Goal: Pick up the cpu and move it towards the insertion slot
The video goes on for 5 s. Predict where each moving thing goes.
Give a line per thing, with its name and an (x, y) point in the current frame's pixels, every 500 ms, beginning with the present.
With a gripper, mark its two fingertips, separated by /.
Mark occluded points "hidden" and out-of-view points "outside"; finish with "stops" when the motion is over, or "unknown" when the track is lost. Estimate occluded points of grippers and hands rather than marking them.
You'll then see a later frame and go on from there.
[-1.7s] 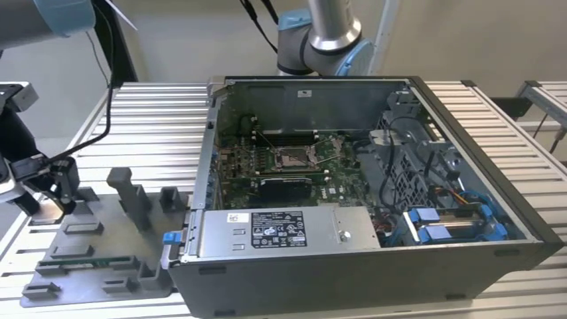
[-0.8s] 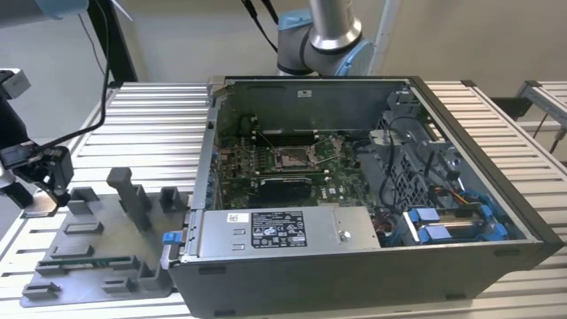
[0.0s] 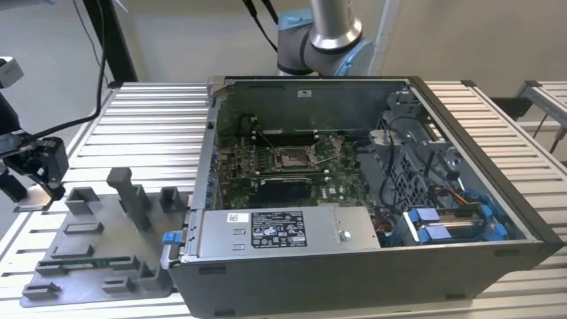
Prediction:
square CPU chip: (35, 198) (31, 195) (27, 191) (21, 187) (16, 182) (12, 177) (8, 171) (5, 165) (3, 160) (2, 155) hidden
gripper: (39, 196)/(39, 196) (35, 192)/(35, 192) (33, 188)/(33, 188) (29, 184)/(29, 184) (25, 179)/(25, 179) (21, 174)/(21, 174) (17, 168)/(17, 168) (13, 163)/(13, 163) (8, 157)/(8, 157) (3, 151)/(3, 151) outside

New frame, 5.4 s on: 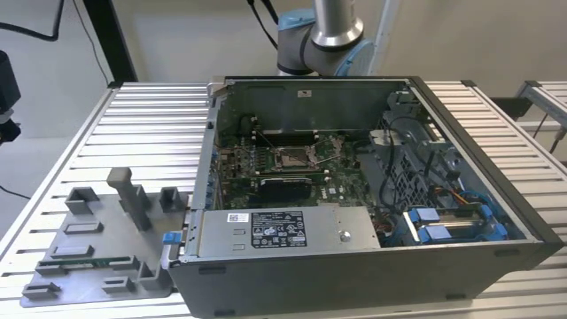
square CPU chip: hidden hidden hidden hidden hidden hidden hidden (1, 112) (15, 112) (39, 113) (63, 114)
gripper: outside outside outside outside outside outside outside (4, 111)/(4, 111) (27, 112)/(27, 112) (49, 114)/(49, 114) (71, 115)/(71, 115)

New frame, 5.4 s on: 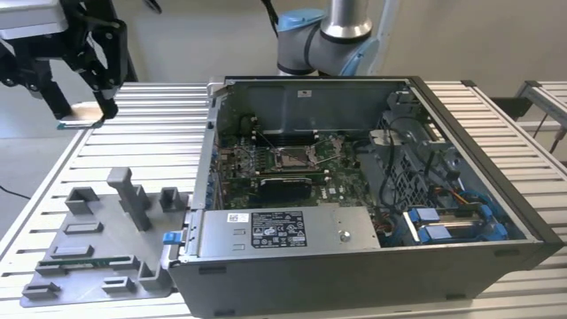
square CPU chip: (82, 114) (102, 115) (126, 116) (147, 116) (166, 116) (185, 117) (205, 117) (223, 117) (241, 118) (257, 118) (264, 120)
gripper: (88, 115)/(88, 115) (109, 116)/(109, 116) (129, 117)/(129, 117) (149, 118)/(149, 118) (169, 119)/(169, 119) (188, 120)/(188, 120) (207, 120)/(207, 120) (225, 121)/(225, 121) (242, 122)/(242, 122) (257, 122)/(257, 122) (264, 123)/(264, 123)

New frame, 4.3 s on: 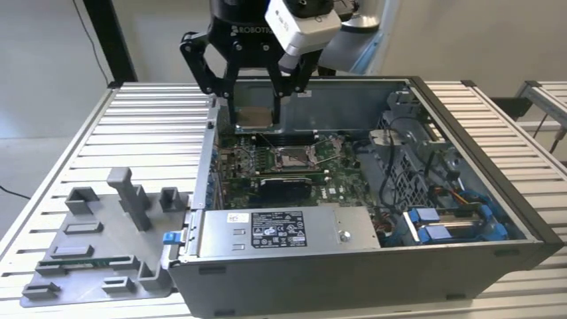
square CPU chip: (254, 118) (261, 119) (265, 120) (267, 120) (278, 121) (290, 122) (296, 123) (301, 124) (307, 125) stops
gripper: (252, 122)/(252, 122) (262, 122)/(262, 122) (264, 123)/(264, 123) (266, 123)/(266, 123) (275, 125)/(275, 125) (288, 126)/(288, 126) (296, 127)/(296, 127) (302, 128)/(302, 128) (307, 129)/(307, 129) stops

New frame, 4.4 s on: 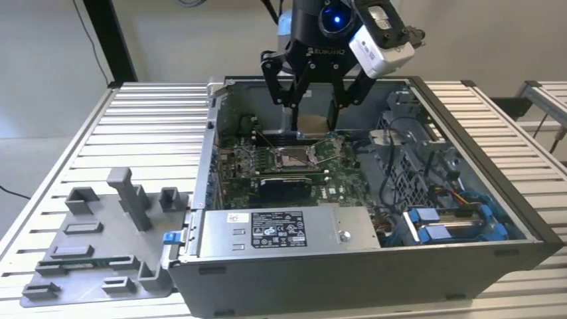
square CPU chip: (312, 126) (312, 125) (311, 124) (311, 124) (311, 123) (310, 119) (310, 116) (309, 114) stops
gripper: (310, 130)/(310, 130) (310, 130)/(310, 130) (310, 130)/(310, 130) (310, 129)/(310, 129) (309, 127)/(309, 127) (308, 123)/(308, 123) (308, 120)/(308, 120) (307, 118)/(307, 118) (306, 116)/(306, 116) stops

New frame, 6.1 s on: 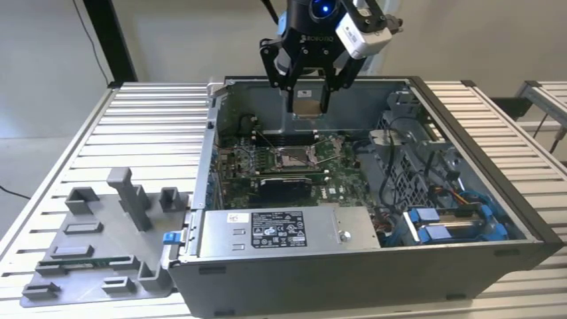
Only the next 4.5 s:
square CPU chip: (307, 108) (306, 107) (305, 105) (305, 103) (303, 100) (302, 96) (301, 93) (302, 93) (303, 95) (304, 97)
gripper: (305, 112)/(305, 112) (304, 111)/(304, 111) (303, 109)/(303, 109) (303, 107)/(303, 107) (302, 103)/(302, 103) (301, 99)/(301, 99) (299, 97)/(299, 97) (299, 97)/(299, 97) (301, 99)/(301, 99) (301, 102)/(301, 102)

